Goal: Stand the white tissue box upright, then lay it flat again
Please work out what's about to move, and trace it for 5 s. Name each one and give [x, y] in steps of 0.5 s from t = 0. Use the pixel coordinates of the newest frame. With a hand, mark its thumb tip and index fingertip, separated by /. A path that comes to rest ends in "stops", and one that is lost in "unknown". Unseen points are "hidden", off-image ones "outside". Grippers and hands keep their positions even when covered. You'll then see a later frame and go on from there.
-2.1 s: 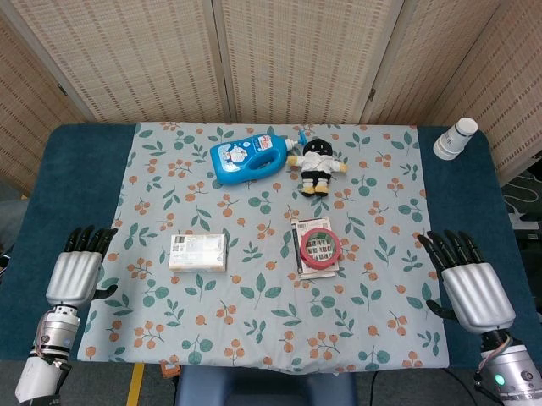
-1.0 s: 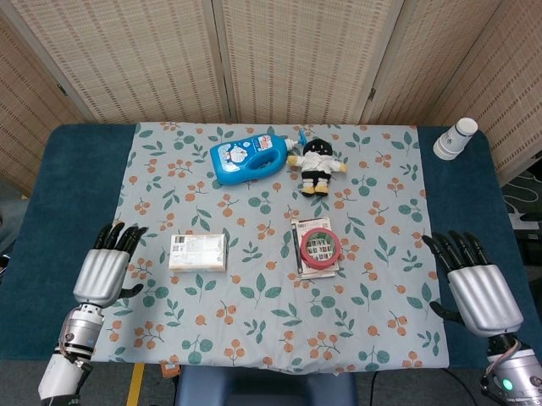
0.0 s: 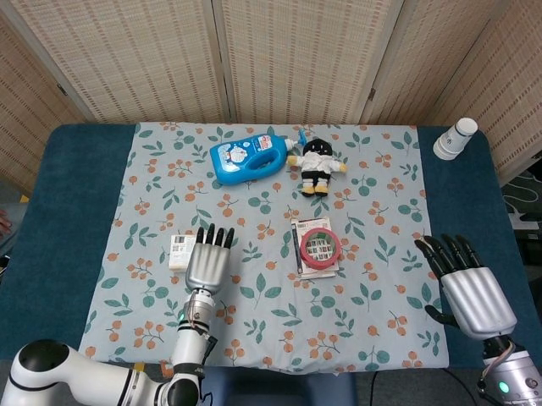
white tissue box: [198, 253] [198, 253] [198, 253] [206, 249] [226, 232] [224, 220] [211, 226] [204, 234] stops
left robot hand: [219, 273]/[233, 228] [218, 271]/[229, 228] [216, 271]/[226, 228] [221, 266]/[229, 228] [238, 249]/[236, 209] [234, 234]/[214, 196] [218, 238]/[197, 203] [212, 246]/[191, 211] [213, 251]/[188, 207] [208, 251]/[182, 201] [190, 244]/[164, 188]

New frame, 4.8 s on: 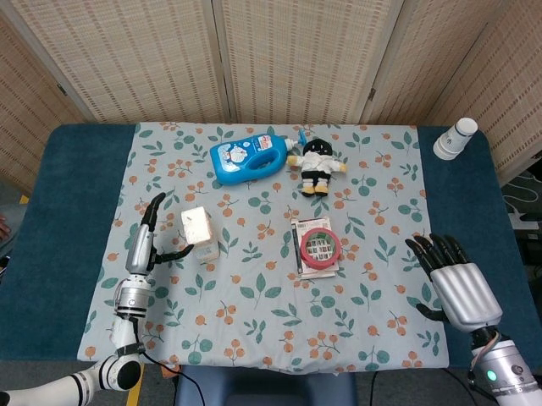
white tissue box: [201, 234] [200, 236] [200, 236] [200, 236] [200, 236] [200, 236] [199, 235] [198, 233] [212, 223] [218, 201] [209, 225]
left robot hand: [193, 245]/[165, 194] [185, 242]/[162, 179] [182, 257]/[184, 197] [200, 258]/[200, 200] [207, 259]/[206, 202] [209, 257]/[209, 201] [205, 250]/[205, 199] [203, 245]/[204, 201] [215, 237]/[212, 192] [209, 219]/[196, 184] [199, 246]/[185, 213]
right robot hand: [417, 305]/[406, 240] [416, 306]/[405, 241] [418, 305]/[408, 239] [421, 304]/[412, 236] [422, 302]/[414, 235] [424, 299]/[418, 232] [425, 298]/[420, 231] [425, 298]/[419, 231] [425, 298]/[419, 232] [423, 300]/[415, 234] [423, 301]/[414, 236]

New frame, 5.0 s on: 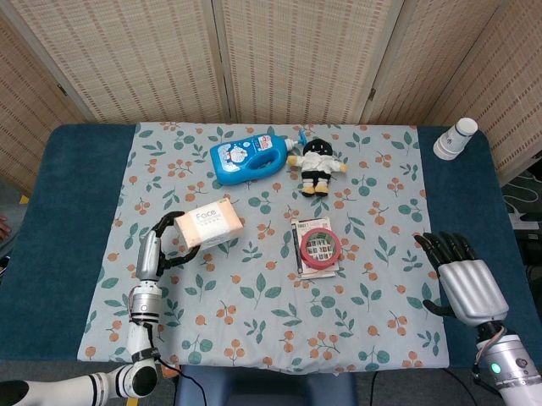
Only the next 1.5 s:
white tissue box: [209, 225] [206, 234] [207, 242] [207, 244]
left robot hand: [199, 246]/[185, 213] [197, 255]/[183, 223] [198, 262]/[185, 233] [202, 266]/[175, 221]

